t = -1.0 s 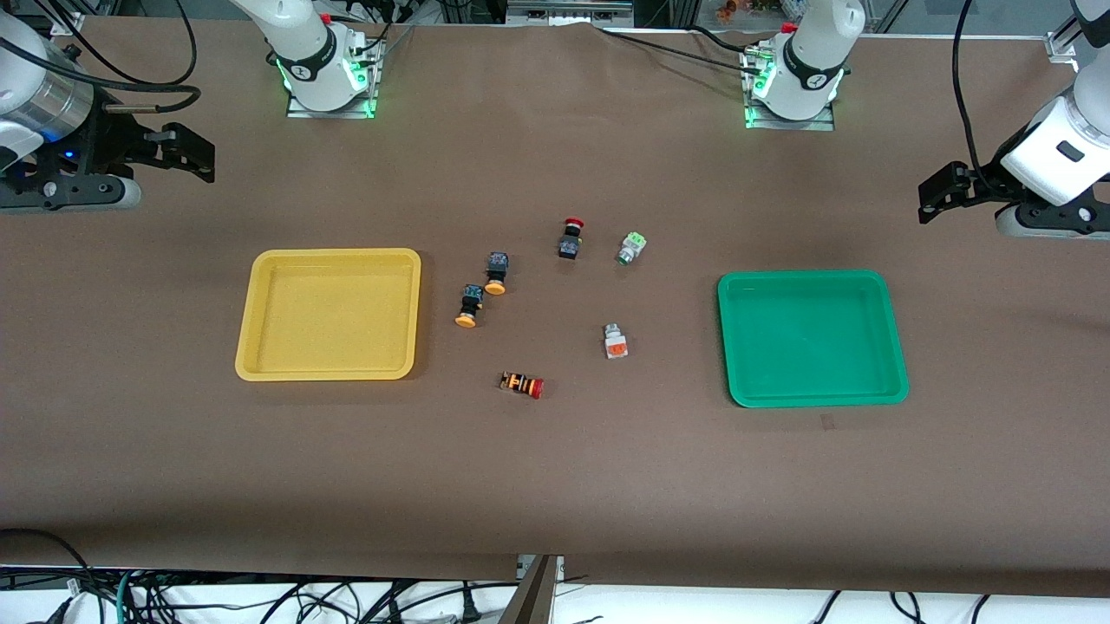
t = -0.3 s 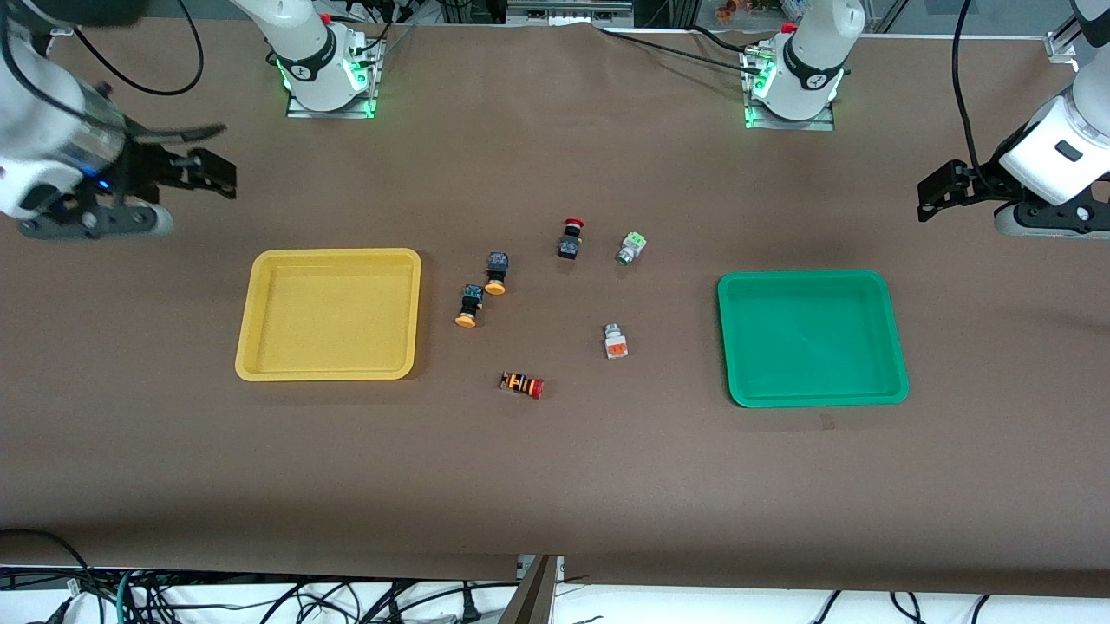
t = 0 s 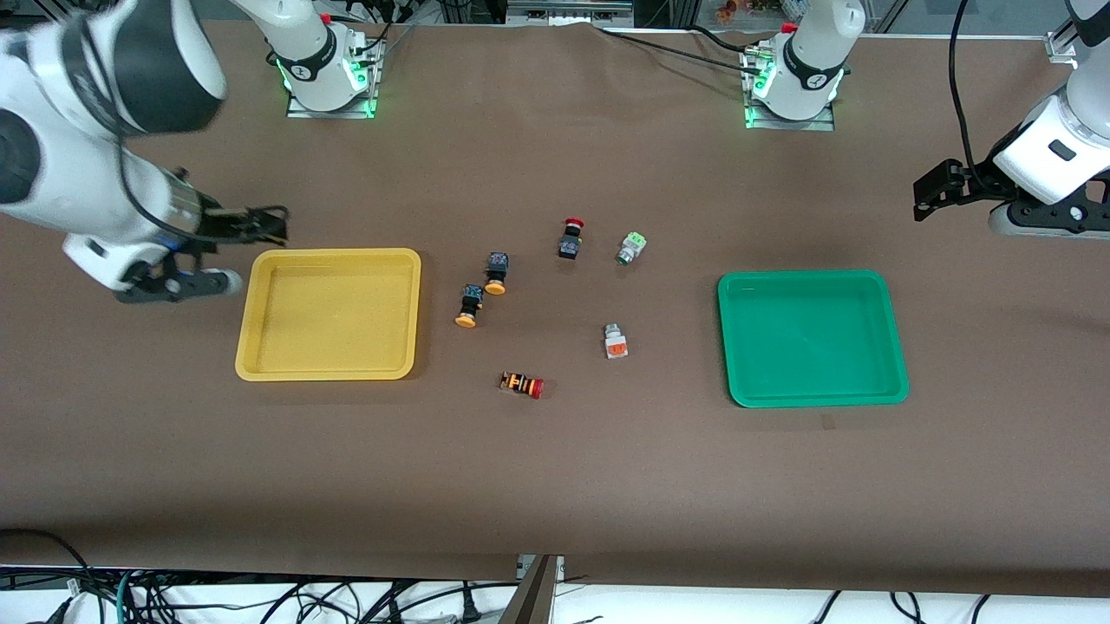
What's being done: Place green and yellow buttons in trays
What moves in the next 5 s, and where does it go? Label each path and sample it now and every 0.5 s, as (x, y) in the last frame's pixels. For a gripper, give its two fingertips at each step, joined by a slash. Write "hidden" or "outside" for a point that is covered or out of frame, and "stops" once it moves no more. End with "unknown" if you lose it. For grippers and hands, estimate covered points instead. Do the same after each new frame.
black button with yellow cap: (470, 307) (470, 307) (470, 307) (470, 307) (470, 307) (374, 319) (308, 313) (284, 310) stops
white and orange button: (616, 341) (616, 341) (616, 341) hidden hidden hidden hidden hidden hidden (772, 338) (772, 338)
robot's left gripper: (916, 216)/(984, 219) (833, 232)/(898, 235) (675, 336)/(727, 327) (605, 349)/(650, 339) (596, 350)/(640, 346) (600, 349)/(622, 347) (649, 367)/(670, 365) (761, 349)/(782, 352) (747, 332)/(789, 341) (658, 278)/(702, 295) (618, 245)/(658, 262)
robot's right gripper: (219, 248)/(280, 242) (357, 293)/(407, 296) (430, 295)/(475, 302) (447, 297)/(490, 302) (461, 298)/(480, 301) (370, 307)/(391, 307) (270, 305)/(291, 303) (272, 309)/(307, 306) (367, 297)/(415, 290) (459, 271)/(503, 276) (483, 269)/(509, 273)

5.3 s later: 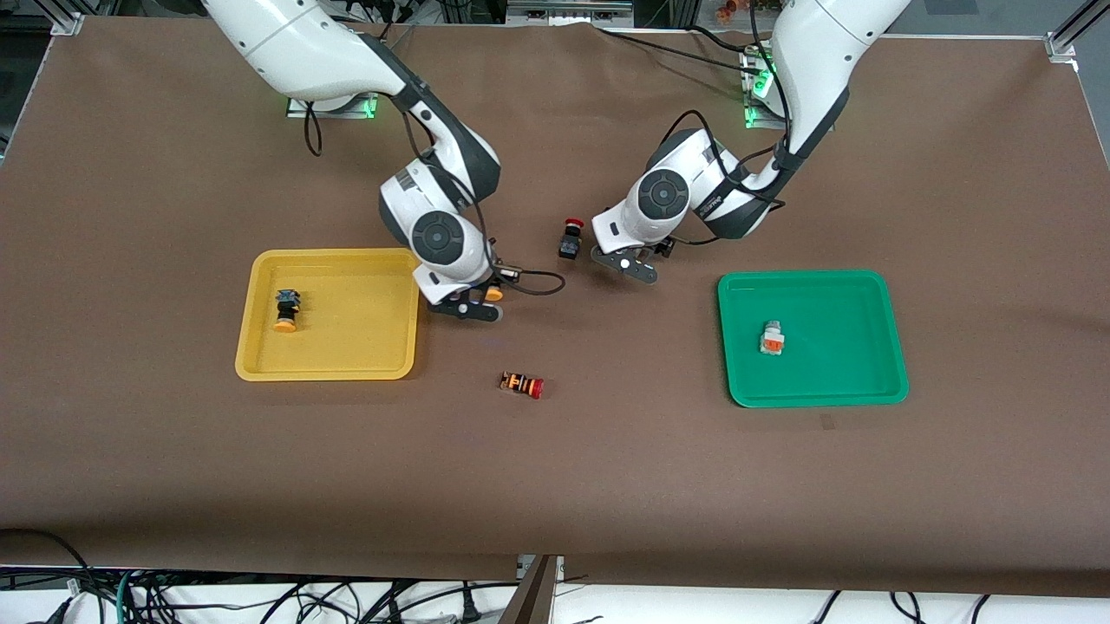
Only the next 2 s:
black button with yellow cap: (494, 279) (405, 297) (357, 302) stops
robot's left gripper: (606, 231)/(645, 248) (618, 239)/(639, 250) (691, 262)/(712, 268) (812, 321)/(833, 327) (817, 327)/(865, 339)
robot's right gripper: (481, 276)/(499, 279) (360, 302)/(380, 303) (332, 304)/(365, 305) (243, 273)/(303, 277) (172, 216)/(240, 223)

